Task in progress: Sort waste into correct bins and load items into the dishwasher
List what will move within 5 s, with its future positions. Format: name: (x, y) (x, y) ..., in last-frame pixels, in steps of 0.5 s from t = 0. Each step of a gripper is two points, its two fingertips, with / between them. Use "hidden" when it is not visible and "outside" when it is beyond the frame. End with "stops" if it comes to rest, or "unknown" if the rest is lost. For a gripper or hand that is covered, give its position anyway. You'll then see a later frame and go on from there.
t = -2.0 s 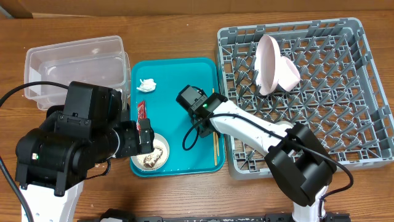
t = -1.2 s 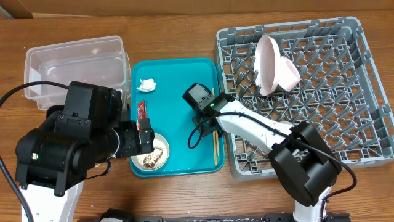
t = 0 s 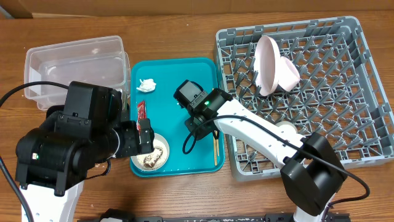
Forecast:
grey dish rack with dishes: (304, 97) (304, 97) (304, 97) (306, 97) (311, 94) stops
robot's right gripper: (202, 127)/(203, 126) (204, 136)/(204, 136) (212, 134)/(212, 134) (211, 130)/(214, 128) (217, 115)/(224, 112) (214, 119)/(220, 117) (214, 122)/(219, 120) (210, 125)/(213, 123) (210, 123)/(214, 122) (210, 123)/(214, 122) (209, 127)/(215, 125)

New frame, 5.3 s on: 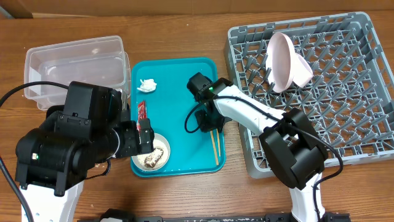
wooden chopstick: (212, 131) (222, 113) (231, 94) (251, 81) (248, 85) stops
wooden chopstick: (217, 123) (218, 123) (218, 123) (219, 123) (219, 123) (219, 123) (219, 123) (219, 123) (219, 123) (216, 125) (218, 113)
robot's right gripper: (210, 127)/(212, 126) (206, 123)/(206, 123) (222, 79)/(222, 79) (256, 65)/(257, 65) (238, 81)/(252, 78) (214, 102)/(221, 99) (216, 115)/(223, 113) (224, 122)/(229, 120) (215, 116)/(221, 114) (213, 124)/(219, 122) (212, 126)/(212, 126)

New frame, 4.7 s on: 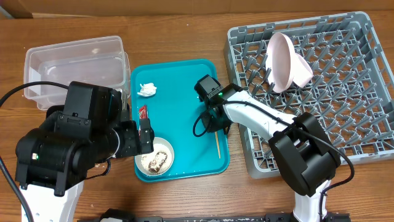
wooden chopstick: (215, 125) (220, 104) (225, 83) hidden hidden hidden hidden hidden (249, 85) stops
robot's right gripper: (213, 126)/(217, 124) (213, 126)/(213, 126) (219, 86)/(219, 86) (250, 74)/(251, 74) (248, 93)/(262, 91) (237, 116)/(251, 115) (233, 113)/(244, 114) (232, 111)/(244, 113) (226, 91)/(248, 91) (248, 133)/(279, 118) (257, 112)/(293, 90)

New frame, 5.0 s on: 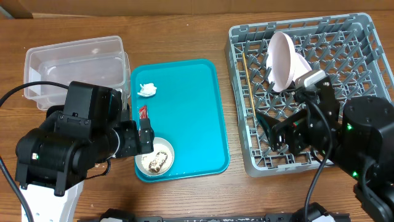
crumpled white napkin: (147, 90) (147, 90) (147, 90) (147, 90) (147, 90) (147, 90) hidden hidden hidden hidden (148, 98)
robot's left gripper: (115, 140)/(153, 134) (115, 140)/(153, 134) (115, 140)/(153, 134) (115, 140)/(153, 134) (115, 140)/(153, 134) (114, 138)/(152, 132) (134, 108)/(165, 100) (140, 99)/(165, 95) (140, 97)/(160, 94) (145, 90)/(151, 89) (148, 83)/(148, 83)
robot's right gripper: (257, 112)/(293, 90) (241, 123)/(271, 99) (252, 143)/(281, 123) stops

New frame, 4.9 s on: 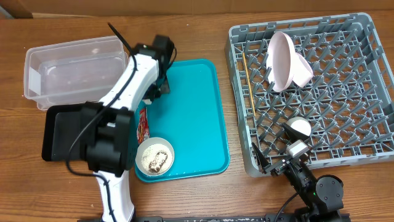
crumpled white napkin: (148, 98) hidden hidden hidden (111, 78) (111, 78) (111, 78) (114, 78) hidden (113, 78) (113, 78)
red wrapper: (143, 125) (143, 125) (143, 125) (144, 124) (145, 124) (149, 124) (128, 77) (103, 77) (100, 79) stops
robot's left gripper: (149, 96)/(149, 96) (101, 64)/(105, 62) (99, 73)/(115, 65) (135, 110)/(153, 105) (140, 123)/(152, 119) (143, 118)/(143, 118) (116, 65)/(117, 64) (85, 77)/(103, 65) (125, 86)/(142, 82) (164, 134)/(177, 133) (170, 152)/(183, 151)

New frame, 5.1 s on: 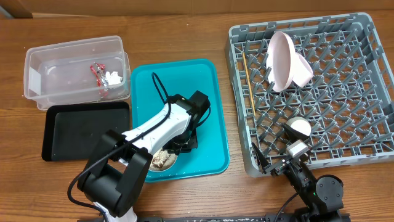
small white bowl: (159, 154) (146, 146) (132, 136) (116, 122) (108, 117) (99, 118) (97, 115) (111, 117) (152, 112) (209, 97) (207, 99)
rice and food scraps: (161, 157) (148, 149) (133, 140) (116, 129) (106, 134) (98, 144) stops
robot's left gripper: (174, 152)/(180, 151) (173, 152)/(173, 152) (148, 129)/(148, 129) (130, 111)/(130, 111) (115, 115)/(115, 115) (105, 117)/(105, 117) (102, 115)/(102, 115) (104, 115)/(104, 115) (166, 94)/(167, 95) (237, 61)/(240, 63) (193, 86)/(206, 83)

